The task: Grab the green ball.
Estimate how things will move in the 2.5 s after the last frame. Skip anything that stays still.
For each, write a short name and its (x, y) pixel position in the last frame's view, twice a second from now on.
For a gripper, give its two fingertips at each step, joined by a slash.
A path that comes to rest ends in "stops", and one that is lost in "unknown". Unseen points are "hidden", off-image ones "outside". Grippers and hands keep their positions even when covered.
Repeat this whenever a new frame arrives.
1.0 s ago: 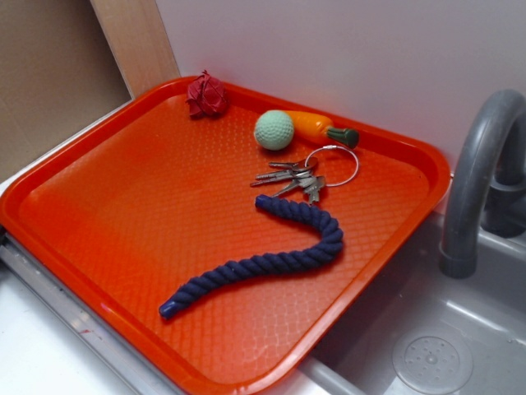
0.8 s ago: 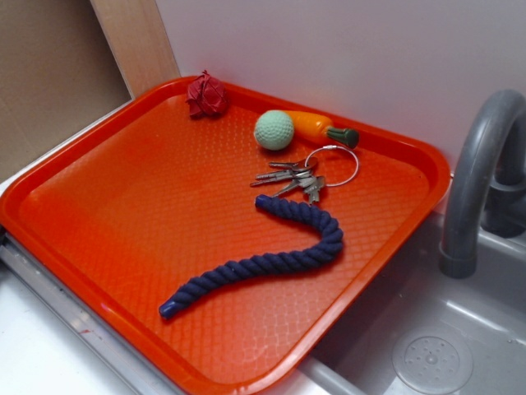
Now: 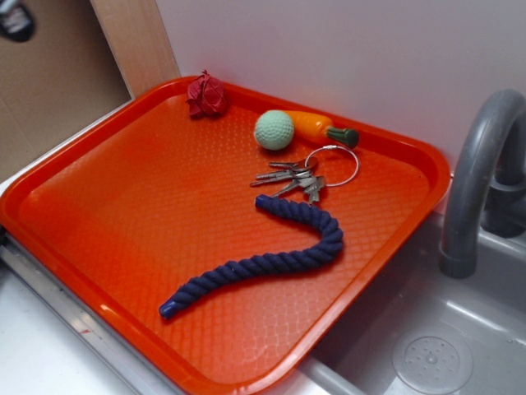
green golf ball: (274, 130) (274, 130) (274, 130) (229, 106) (184, 83) (140, 59)
robot's right gripper: outside/(4, 25) (124, 48)/(156, 51) (226, 95)/(260, 100) (269, 145)/(303, 156) (274, 146)/(300, 157) (168, 68)/(191, 74)

